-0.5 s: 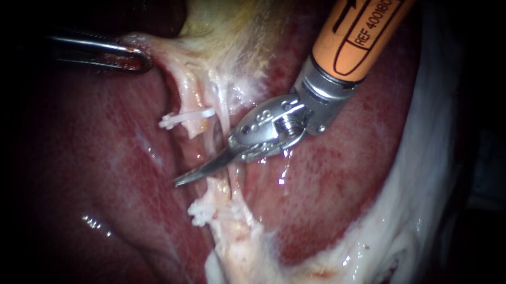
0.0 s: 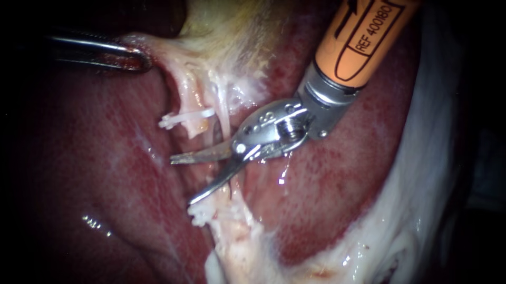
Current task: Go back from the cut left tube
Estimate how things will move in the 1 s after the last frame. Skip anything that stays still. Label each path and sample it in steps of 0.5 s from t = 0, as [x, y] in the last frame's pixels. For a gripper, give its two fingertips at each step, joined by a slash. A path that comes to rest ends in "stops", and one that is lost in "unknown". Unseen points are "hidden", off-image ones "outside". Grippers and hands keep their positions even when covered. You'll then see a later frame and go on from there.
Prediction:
right gripper: [171, 160]/[189, 204] [251, 158]/[261, 203] [313, 143]/[319, 191]

